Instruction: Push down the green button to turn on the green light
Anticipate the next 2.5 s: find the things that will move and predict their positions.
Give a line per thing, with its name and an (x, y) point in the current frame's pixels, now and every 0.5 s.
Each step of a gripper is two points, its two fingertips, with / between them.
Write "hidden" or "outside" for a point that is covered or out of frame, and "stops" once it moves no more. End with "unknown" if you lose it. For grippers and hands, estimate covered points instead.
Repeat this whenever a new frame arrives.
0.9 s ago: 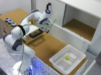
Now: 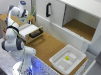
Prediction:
gripper: (23, 19)/(17, 18) (17, 18)/(10, 18) (15, 19)/(9, 20) (14, 20)/(12, 21) (14, 20)/(14, 20) (14, 20)/(14, 20)

